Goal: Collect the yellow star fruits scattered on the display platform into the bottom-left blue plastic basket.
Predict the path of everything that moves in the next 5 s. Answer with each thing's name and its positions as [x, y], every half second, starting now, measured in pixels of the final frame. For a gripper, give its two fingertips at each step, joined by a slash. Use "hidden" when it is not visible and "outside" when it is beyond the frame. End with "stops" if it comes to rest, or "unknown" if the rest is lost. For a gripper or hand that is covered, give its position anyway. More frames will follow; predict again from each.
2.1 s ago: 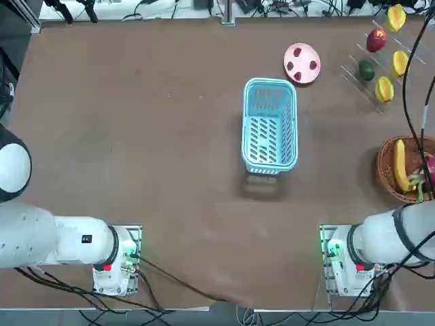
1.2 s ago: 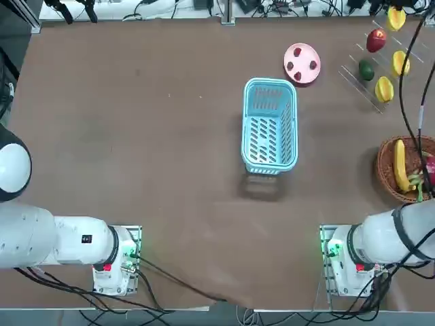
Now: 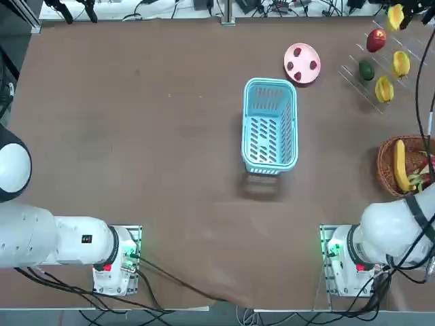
yellow star fruit: [396, 18] [396, 18] [396, 18] [396, 18] [396, 18] [396, 18] [396, 19] [396, 20] [389, 24] [361, 38] [332, 52]
right gripper: [402, 28]/[424, 24] [402, 20]/[423, 18] [401, 19]/[423, 17] [398, 18]/[419, 16] [392, 16]/[413, 14] [390, 18]/[409, 16] [392, 19]/[407, 17] [394, 19]/[406, 18] [388, 22]/[397, 22] [359, 34]/[368, 34] [331, 46]/[339, 47]

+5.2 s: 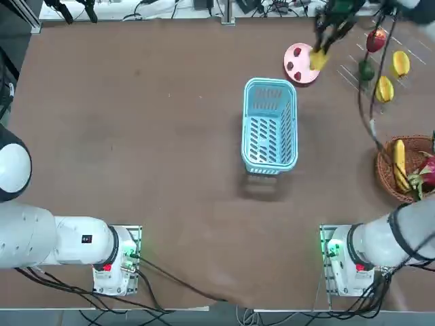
yellow star fruit: [318, 59] [293, 98] [274, 137] [265, 154] [259, 152] stops
right gripper: [316, 52]/[324, 54] [291, 93]/[298, 95] [277, 107]/[291, 111] [297, 84]/[318, 91] [339, 53]/[361, 59] [371, 52]/[392, 55] [394, 60]/[414, 60] [401, 61]/[420, 61] [402, 60]/[421, 60] [398, 62]/[416, 62] [397, 63]/[412, 64]

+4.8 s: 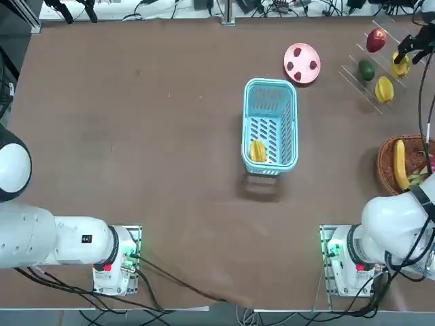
yellow star fruit: [400, 64] [400, 64] [400, 63] [396, 61] [386, 57] [355, 63] [304, 80] [279, 113] [277, 119] [274, 125] [274, 126]
right gripper: [396, 63]/[414, 64] [398, 63]/[410, 63] [399, 63]/[409, 63] [394, 59]/[404, 59] [385, 53]/[394, 53] [354, 58]/[363, 58] [301, 73]/[309, 75] [276, 108]/[283, 111] [295, 90]/[308, 94] [315, 71]/[333, 78] [358, 65]/[379, 69]

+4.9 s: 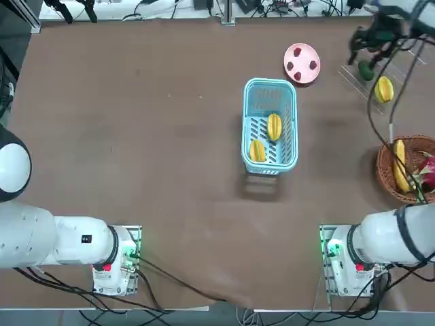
right gripper: [349, 64]/[370, 69] [384, 70]/[404, 71] [383, 73]/[402, 71] [381, 69]/[400, 65] [382, 73]/[401, 71] [383, 78]/[402, 78] [384, 83]/[402, 84] [384, 87]/[401, 88] [383, 92]/[400, 92] stops

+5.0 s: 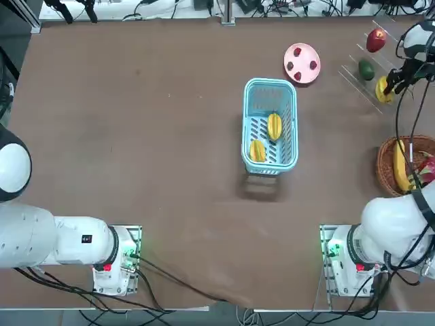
yellow star fruit: [385, 90] [385, 88] [387, 89] [389, 89] [382, 90] [345, 91] [308, 92] [285, 117] [277, 139] [271, 157] [271, 157]
right gripper: [385, 94]/[397, 93] [387, 92]/[394, 92] [389, 91]/[397, 91] [392, 91]/[399, 91] [384, 90]/[392, 90] [346, 88]/[353, 90] [308, 87]/[315, 89] [284, 115]/[291, 117] [279, 124]/[287, 126] [279, 113]/[292, 116] [310, 64]/[332, 68]

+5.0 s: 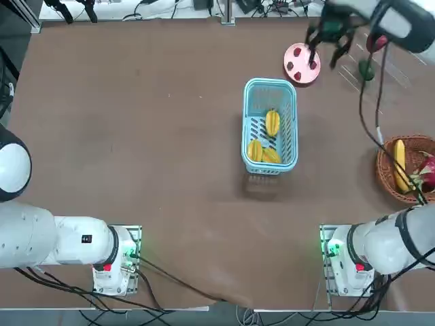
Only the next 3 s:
right gripper: [310, 64]/[332, 68] [339, 41]/[364, 45] [368, 19]/[396, 22] [355, 14]/[383, 14] [360, 7]/[387, 10] stops

